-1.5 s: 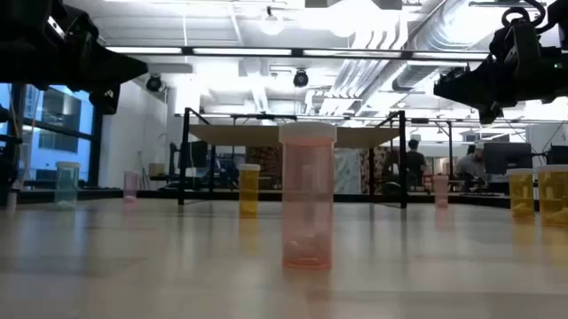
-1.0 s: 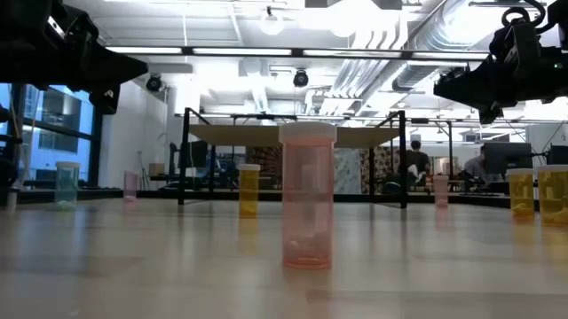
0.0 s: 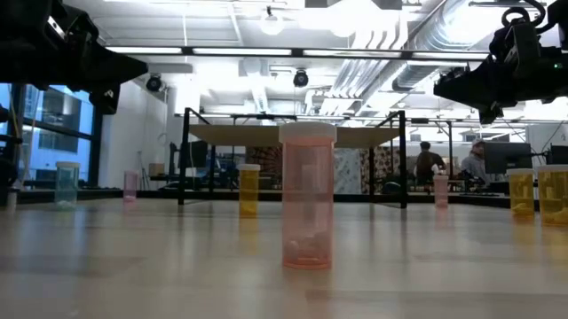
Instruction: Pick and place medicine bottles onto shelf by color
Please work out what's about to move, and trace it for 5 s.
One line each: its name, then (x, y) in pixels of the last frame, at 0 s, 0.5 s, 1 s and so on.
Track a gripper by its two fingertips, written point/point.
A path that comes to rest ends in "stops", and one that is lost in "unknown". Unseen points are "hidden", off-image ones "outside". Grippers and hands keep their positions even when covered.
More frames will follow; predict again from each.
robot's left gripper: (148, 69)/(148, 69) (148, 69)/(148, 69) (148, 69)/(148, 69) (149, 70)/(149, 70) (153, 78)/(151, 72) (155, 84)/(150, 68) (155, 41)/(146, 22) (178, 33)/(172, 15) (211, 52)/(205, 37) (225, 83)/(220, 70) (238, 108)/(234, 99)

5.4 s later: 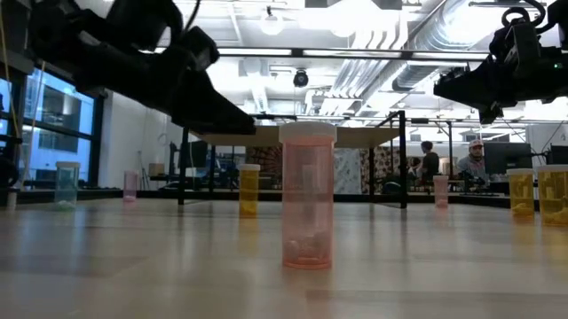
yellow pill bottle: (248, 191) (248, 191) (248, 191) (248, 191) (248, 191) (248, 191) (249, 190) (258, 149) (266, 108) (255, 75) (241, 60)
robot's left gripper: (255, 132)/(252, 126) (255, 150)/(253, 147) (251, 172)/(250, 173) (254, 172)/(254, 173) (254, 172)/(254, 173) (254, 173)/(254, 173) (255, 169)/(256, 169) (279, 133)/(281, 130) (282, 94)/(284, 91) (254, 58)/(256, 55) (240, 42)/(245, 42)

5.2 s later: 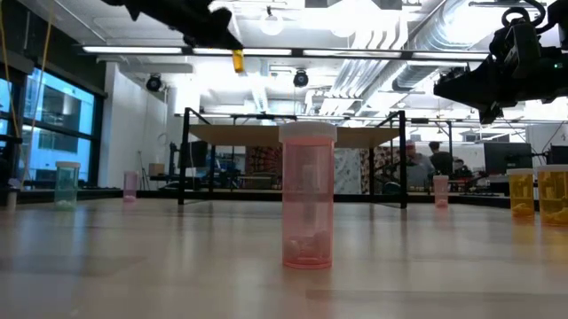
yellow pill bottle: (238, 58) (240, 105) (237, 122) stops
robot's left gripper: (237, 51)/(242, 51) (240, 96)/(245, 96) (237, 115)/(241, 115) (236, 116)/(241, 116) (233, 116)/(241, 117) (230, 109)/(238, 109) (234, 92)/(241, 92) (244, 53)/(248, 49) (248, 30)/(249, 19) (251, 10)/outside outside

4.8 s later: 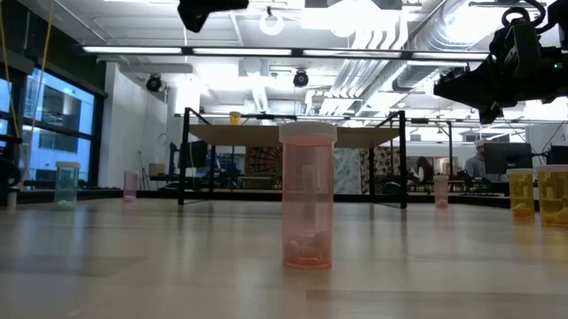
robot's left gripper: (246, 4)/outside outside outside outside (216, 31)/(219, 18) (217, 36)/(220, 26) (220, 61)/(226, 57) stops
robot's right gripper: (432, 93)/(432, 93) (433, 87)/(433, 87) (438, 56)/(435, 64) outside outside/(401, 16) (374, 22)/(369, 35) (343, 60)/(341, 71) (304, 118)/(304, 123) (299, 150)/(299, 154) (307, 169)/(307, 170) (309, 172)/(309, 173)

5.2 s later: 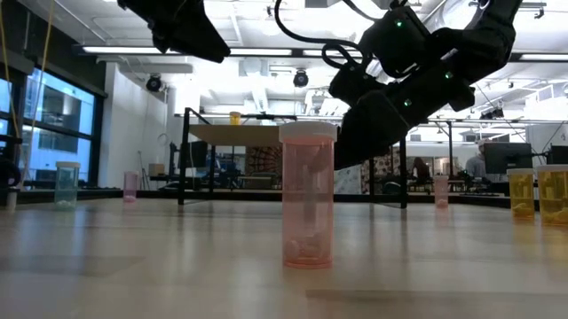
green pill bottle: (310, 194) (310, 194) (309, 192) (311, 141) (314, 89) (327, 70) (336, 61) (350, 88) (346, 114) (347, 122) (348, 124)
robot's left gripper: (222, 60)/(228, 55) (222, 60)/(228, 55) (222, 60)/(228, 55) (223, 60)/(228, 54) (224, 63)/(230, 59) (231, 65)/(239, 60) stops
robot's right gripper: (309, 172)/(309, 173) (309, 172)/(309, 173) (307, 169)/(307, 170) (304, 132)/(305, 136) (313, 69)/(314, 75) (329, 55)/(331, 60) (336, 49)/(340, 52) (346, 80)/(350, 82) (340, 108)/(345, 110) (344, 114)/(349, 116) (346, 114)/(351, 116)

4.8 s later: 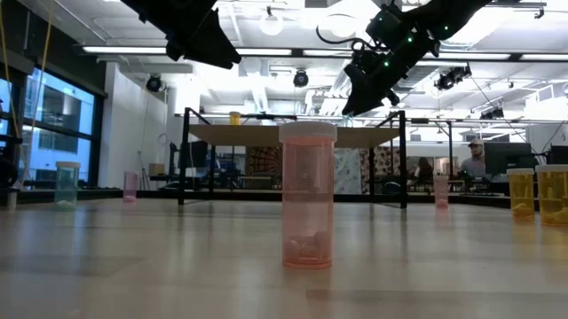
robot's left gripper: (231, 66)/(239, 62) (231, 66)/(239, 62) (231, 67)/(238, 63) (231, 67)/(238, 63) (231, 67)/(238, 63) (229, 62)/(236, 57) (202, 64)/(208, 53) (167, 67)/(163, 50) (93, 19)/outside (8, 11)/outside outside
robot's right gripper: (344, 114)/(349, 115) (346, 115)/(353, 117) (344, 114)/(351, 115) (345, 107)/(352, 109) (345, 93)/(352, 95) (342, 63)/(347, 68) (336, 49)/(341, 56) (333, 27)/(336, 39) (334, 3)/(335, 19) outside/(338, 7) outside/(338, 7)

